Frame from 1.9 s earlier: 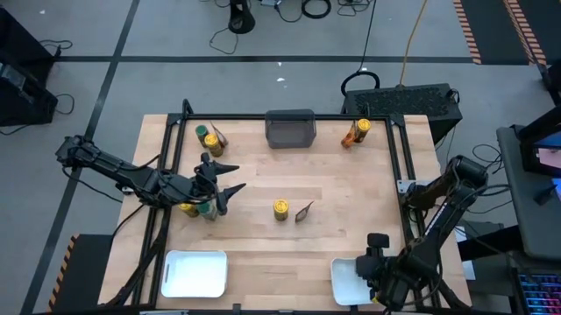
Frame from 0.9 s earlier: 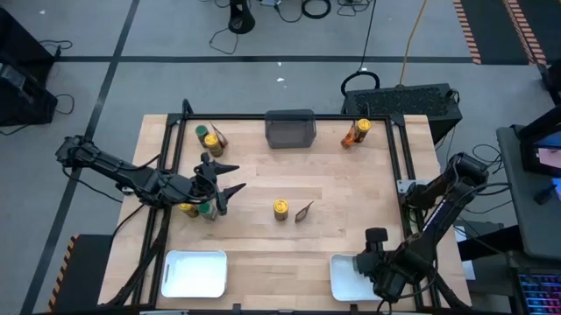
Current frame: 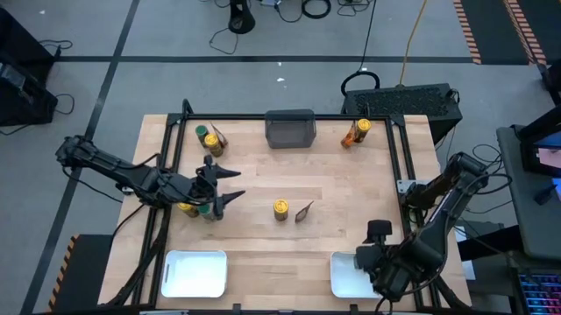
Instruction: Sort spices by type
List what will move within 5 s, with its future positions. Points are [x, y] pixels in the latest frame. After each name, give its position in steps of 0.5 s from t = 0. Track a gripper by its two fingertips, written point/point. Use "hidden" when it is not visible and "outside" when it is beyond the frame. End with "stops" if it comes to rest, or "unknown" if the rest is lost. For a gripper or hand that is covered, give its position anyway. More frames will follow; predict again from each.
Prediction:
green-lidded spice jar: [207, 211] hidden hidden hidden hidden hidden hidden hidden hidden hidden [323, 186]
robot's left gripper: [242, 174]/[246, 192] [232, 184]/[235, 200] [208, 199]/[211, 215] [207, 206]/[204, 223] [210, 197]/[210, 214] [206, 198]/[206, 215] [207, 201]/[207, 217] [208, 203]/[207, 217] [213, 206]/[212, 218] [251, 188]/[250, 202] [312, 171]/[309, 185]
robot's right gripper: [365, 268]/[364, 244] [340, 245]/[339, 221] [303, 217]/[297, 195] [293, 213]/[286, 192] [294, 216]/[287, 196] [294, 217]/[286, 197] [293, 212]/[285, 193] [293, 212]/[285, 192] [297, 211]/[290, 191] [320, 200]/[317, 179] [345, 185]/[349, 165]

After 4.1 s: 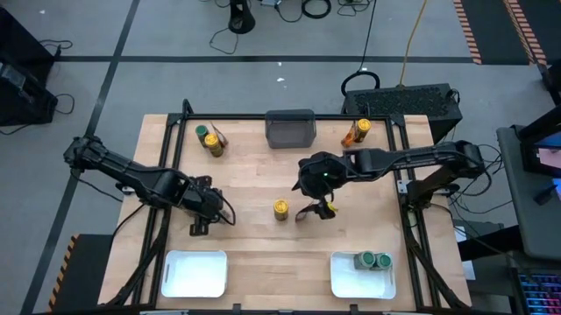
robot's left gripper: [218, 205]/[217, 218] [263, 179]/[262, 193] [319, 172]/[315, 186] [320, 176]/[318, 188] [315, 176]/[312, 188] [316, 175]/[312, 189] [307, 162]/[303, 177] [270, 145]/[267, 162] [250, 158]/[250, 175] [247, 163]/[248, 180] [247, 167]/[248, 183]
robot's right gripper: [300, 210]/[294, 190] [326, 199]/[324, 178] [349, 184]/[353, 164] [350, 190]/[355, 172] [347, 189]/[351, 171] [347, 189]/[351, 171] [343, 189]/[348, 171] [322, 192]/[324, 173] [316, 190]/[319, 172] [311, 189]/[315, 173] [309, 189]/[313, 172]

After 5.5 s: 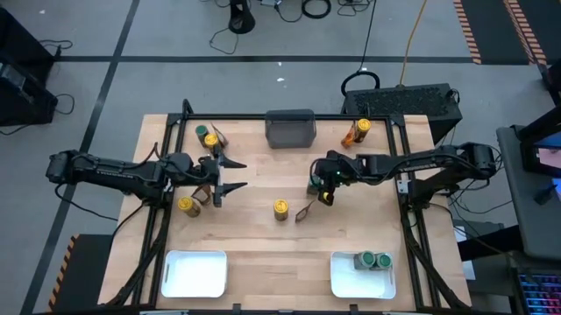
green-lidded spice jar: [313, 186] [317, 186] [330, 219] [340, 246] [343, 252] [346, 257] [349, 260] stops
robot's left gripper: [247, 167]/[248, 183] [247, 169]/[248, 185] [248, 169]/[248, 185] [247, 168]/[248, 185] [247, 167]/[248, 184] [247, 167]/[248, 184] [247, 167]/[247, 184] [248, 167]/[248, 184] [249, 167]/[249, 184] [241, 153]/[247, 167] [204, 126]/[214, 138]
robot's right gripper: [310, 185]/[313, 175] [313, 184]/[315, 173] [328, 227]/[327, 214] [340, 258]/[340, 244] [341, 266]/[343, 253] [343, 266]/[345, 254] [347, 265]/[349, 252] [349, 265]/[351, 248] [350, 270]/[351, 249] [336, 253]/[336, 231] [319, 222]/[314, 200]

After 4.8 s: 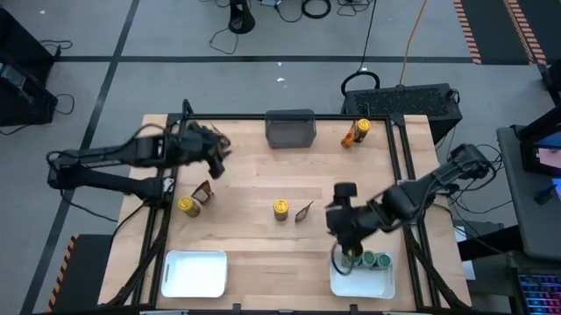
green-lidded spice jar: hidden hidden [203, 136] [203, 136] [203, 136] [203, 136] [203, 136] [203, 118] [238, 159] [264, 213] hidden
robot's left gripper: [223, 137]/[231, 150] [192, 128]/[204, 135] [193, 125]/[205, 131] [198, 126]/[209, 132] [197, 130]/[208, 136] [196, 130]/[206, 136] [196, 129]/[205, 135] [196, 111]/[205, 117] [232, 138]/[238, 148] [260, 203]/[260, 217] [272, 229]/[270, 243]
robot's right gripper: [328, 230]/[326, 209] [315, 212]/[309, 191] [317, 209]/[311, 189] [314, 209]/[308, 190] [313, 209]/[307, 189] [313, 209]/[307, 189] [313, 209]/[307, 189] [317, 207]/[311, 188] [329, 198]/[325, 177] [334, 197]/[332, 176] [335, 205]/[333, 185]

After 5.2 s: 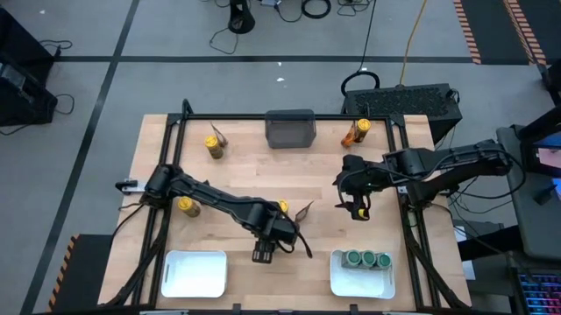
robot's left gripper: [272, 230]/[270, 244] [272, 230]/[270, 244] [276, 230]/[272, 245] [274, 216]/[270, 232] [252, 190]/[252, 208] [248, 177]/[252, 194] [247, 169]/[252, 185] stops
robot's right gripper: [336, 206]/[334, 186] [334, 206]/[331, 186] [334, 206]/[331, 186] [331, 205]/[328, 185] [308, 211]/[304, 190] [286, 238]/[279, 218] [269, 245]/[263, 226] [270, 243]/[265, 224] [271, 242]/[266, 225] [271, 240]/[267, 227] [269, 243]/[265, 229]

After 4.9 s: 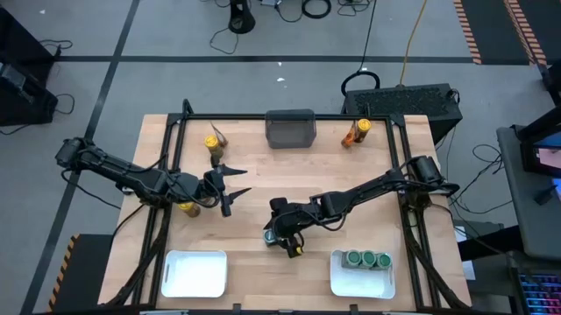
green-lidded spice jar: [271, 239] [271, 239] [271, 238] [273, 237] [294, 241] [325, 261] [350, 279] [364, 285] [366, 282] stops
robot's left gripper: [248, 172]/[252, 188] [249, 174]/[252, 190] [249, 174]/[252, 190] [249, 174]/[252, 190] [249, 174]/[252, 190] [249, 173]/[253, 189] [255, 176]/[258, 192] [266, 188]/[269, 205] stops
robot's right gripper: [269, 243]/[265, 229] [269, 244]/[265, 231] [269, 244]/[265, 231] [270, 242]/[266, 231] [290, 242]/[285, 230] [327, 271]/[322, 257] [350, 288]/[346, 273] [364, 294]/[360, 279] [368, 291]/[363, 276] [367, 288]/[363, 273] [365, 286]/[361, 271]

